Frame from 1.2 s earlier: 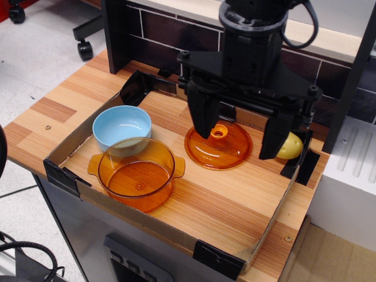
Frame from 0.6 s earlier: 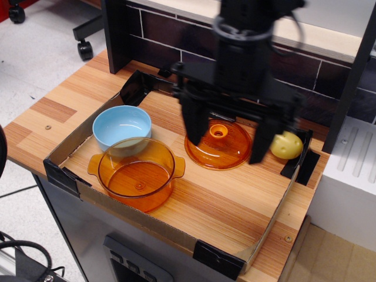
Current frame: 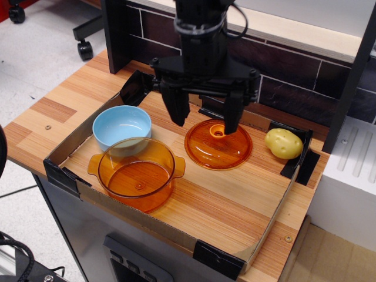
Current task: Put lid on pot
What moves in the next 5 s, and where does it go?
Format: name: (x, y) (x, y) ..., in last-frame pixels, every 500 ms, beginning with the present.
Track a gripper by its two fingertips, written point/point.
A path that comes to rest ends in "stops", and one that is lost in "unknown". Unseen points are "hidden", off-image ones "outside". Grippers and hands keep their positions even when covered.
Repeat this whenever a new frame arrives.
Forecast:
orange transparent lid: (219, 144) (219, 144) (219, 144) (219, 144) (216, 143) (220, 139) (215, 133) (199, 127) (177, 127) (148, 151) (140, 161)
black robot gripper: (179, 125)/(230, 133) (177, 144)/(223, 153) (188, 142)/(232, 149) (193, 137)/(236, 143) (204, 137)/(227, 141) (207, 132)/(231, 135) (201, 125)/(225, 128) (180, 118)/(204, 121) (156, 118)/(180, 122) (128, 142)/(150, 147) (120, 150)/(142, 156)

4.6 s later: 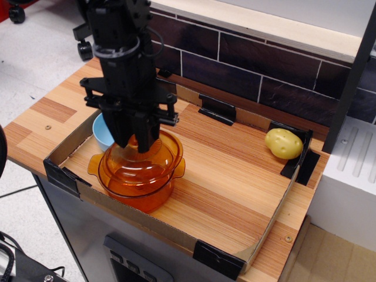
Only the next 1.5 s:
orange transparent lid: (143, 156) (140, 162) (138, 163) (137, 163)
black robot gripper: (122, 146)/(144, 152) (119, 151)/(141, 158) (112, 151)/(147, 161) (112, 140)/(156, 152)

